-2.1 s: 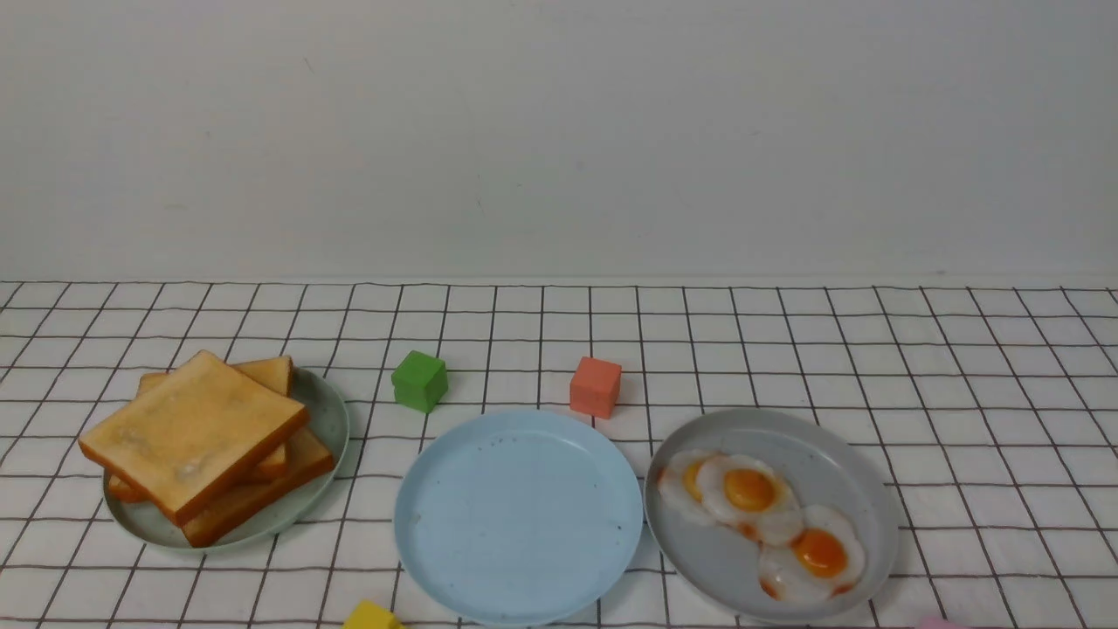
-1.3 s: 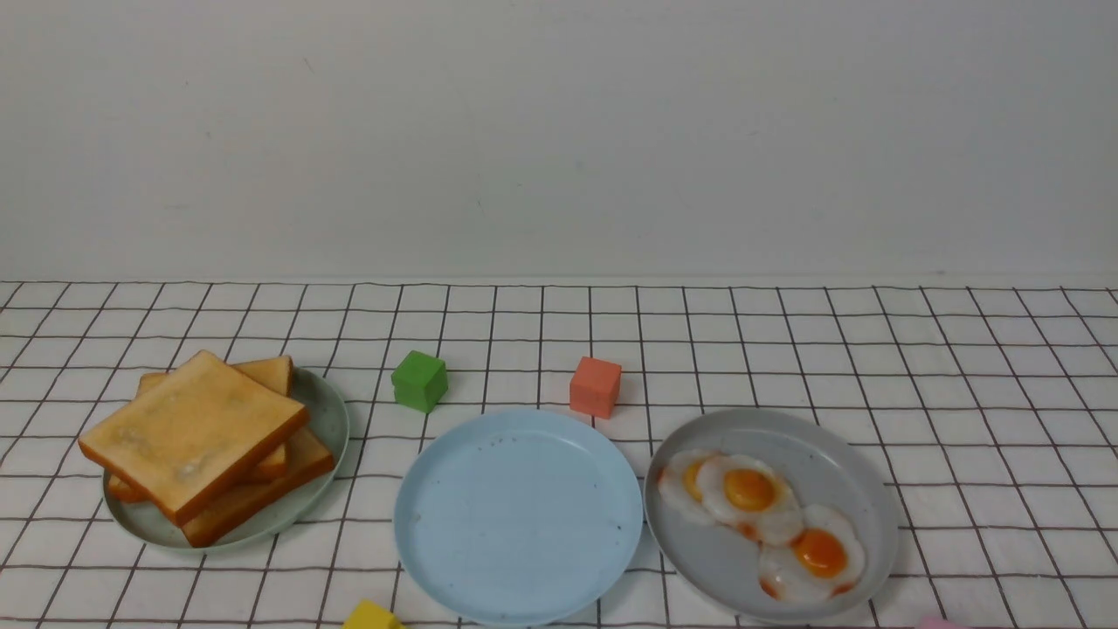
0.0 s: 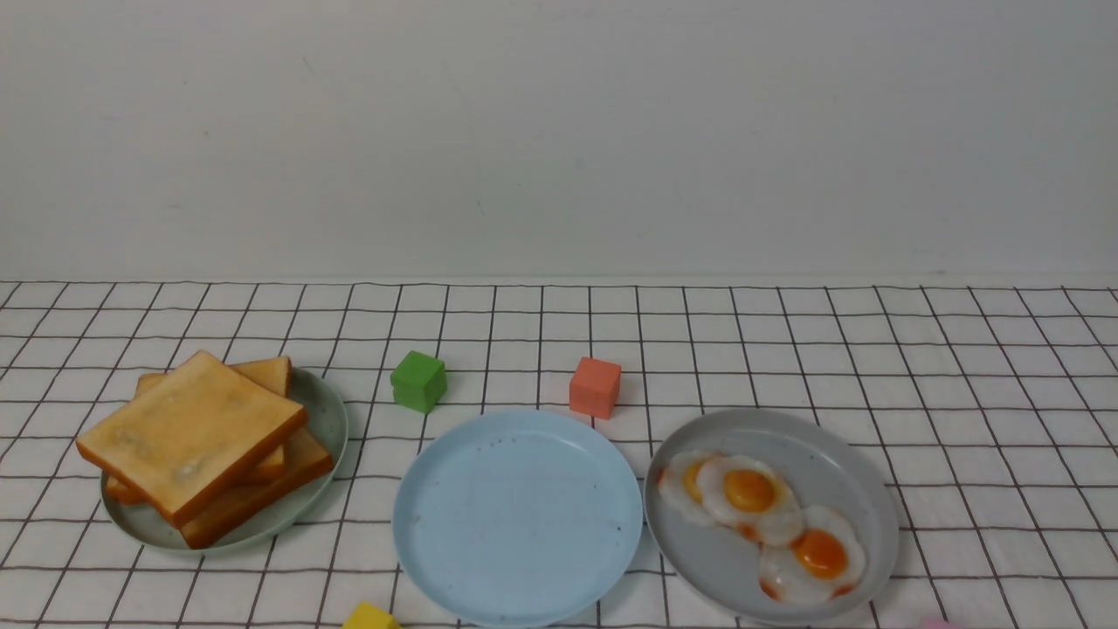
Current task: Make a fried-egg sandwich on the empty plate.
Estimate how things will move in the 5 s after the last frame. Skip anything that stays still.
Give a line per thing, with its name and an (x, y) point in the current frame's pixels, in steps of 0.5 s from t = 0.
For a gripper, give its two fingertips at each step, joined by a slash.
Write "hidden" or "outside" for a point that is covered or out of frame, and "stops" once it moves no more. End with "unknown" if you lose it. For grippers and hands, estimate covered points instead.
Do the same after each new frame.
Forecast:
toast slice: (194, 435) (194, 435) (194, 435) (194, 435) (196, 434) (189, 377) (353, 395) (488, 475) (508, 507) stops
robot's left gripper: outside outside (133, 409)/(171, 385) (74, 473)/(112, 436) (117, 473)/(151, 437) (124, 436)/(129, 430) (290, 330)/(296, 327) (452, 477)/(457, 475) (447, 469)/(471, 459) (422, 393)/(462, 394) (434, 513)/(450, 529)
robot's right gripper: outside outside (1071, 420)/(1113, 426) (993, 441)/(1029, 441) (990, 442)/(1026, 442) (983, 448)/(1017, 449) (982, 446)/(1017, 448) (982, 446)/(1017, 447) (972, 429)/(1007, 427) (900, 417)/(939, 405) (832, 476)/(873, 450)

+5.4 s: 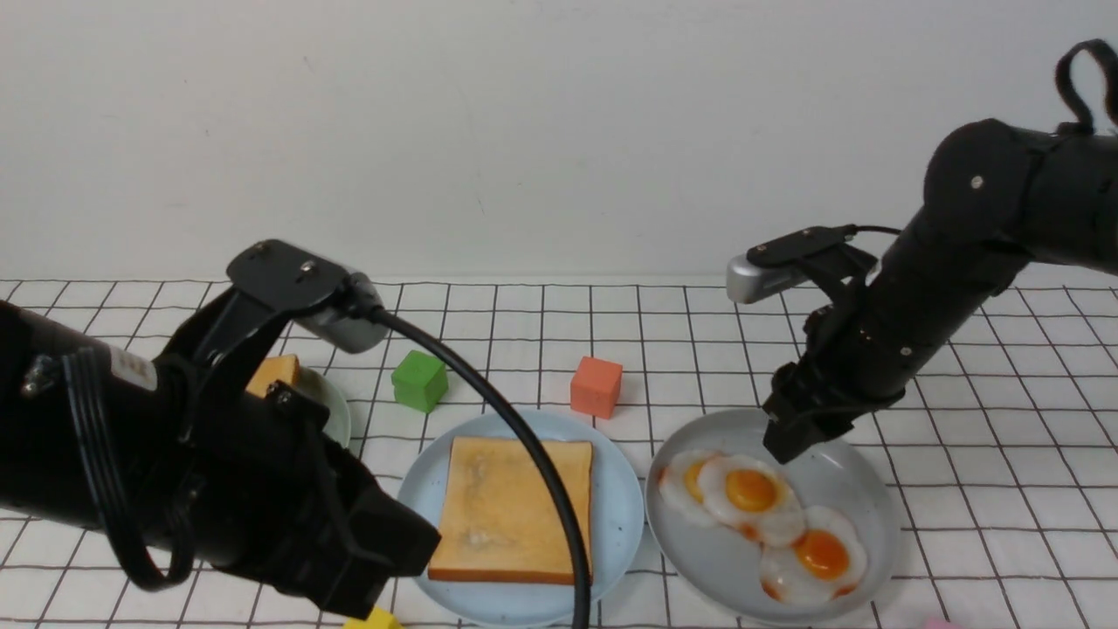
fried egg: (748, 496) (748, 496) (748, 496) (761, 499) (746, 428) (546, 462) (516, 482) stops
toast slice: (208, 425) (208, 425) (208, 425) (208, 425) (208, 425) (208, 425) (208, 425) (208, 425) (208, 425) (210, 424) (213, 403)
robot's left gripper: (420, 547)/(425, 552) (420, 551)/(425, 556) (418, 554)/(426, 559) (417, 553)/(427, 561) (263, 566)/(275, 575) (87, 598)/(104, 605) (94, 573)/(113, 581) (173, 359)/(195, 359) (49, 408)/(69, 397) (118, 434)/(156, 416) (153, 446)/(169, 437)
robot's right gripper: (775, 451)/(807, 431) (781, 466)/(804, 456) (767, 483)/(790, 475) (780, 485)/(782, 484) (769, 403)/(771, 403) (552, 416)/(553, 415) (540, 434)/(556, 424) (632, 307)/(668, 280) (778, 480)/(802, 427) (772, 514)/(794, 459) (765, 516)/(788, 461)

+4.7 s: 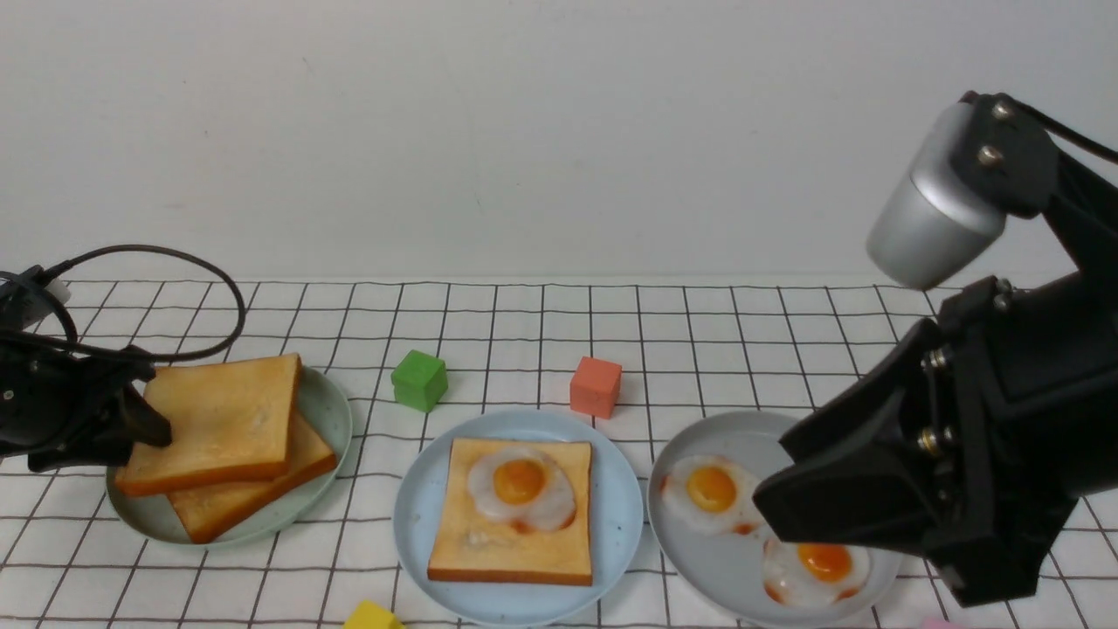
toast slice: (211, 423) (212, 385) (369, 425) (525, 478) (517, 487) stops
robot's left gripper: (138, 450)/(170, 433) (139, 428)/(156, 418) (351, 403)/(367, 395) (451, 492)/(466, 486) (449, 506)/(465, 499) (436, 466)/(480, 451) (426, 454)/(435, 453) outside outside outside outside
robot's right gripper: (770, 515)/(793, 460) (764, 516)/(787, 461) (766, 514)/(788, 459) (763, 512)/(787, 459) (759, 513)/(783, 460) (813, 463)/(815, 460) (1049, 494)/(1049, 494) outside outside stops

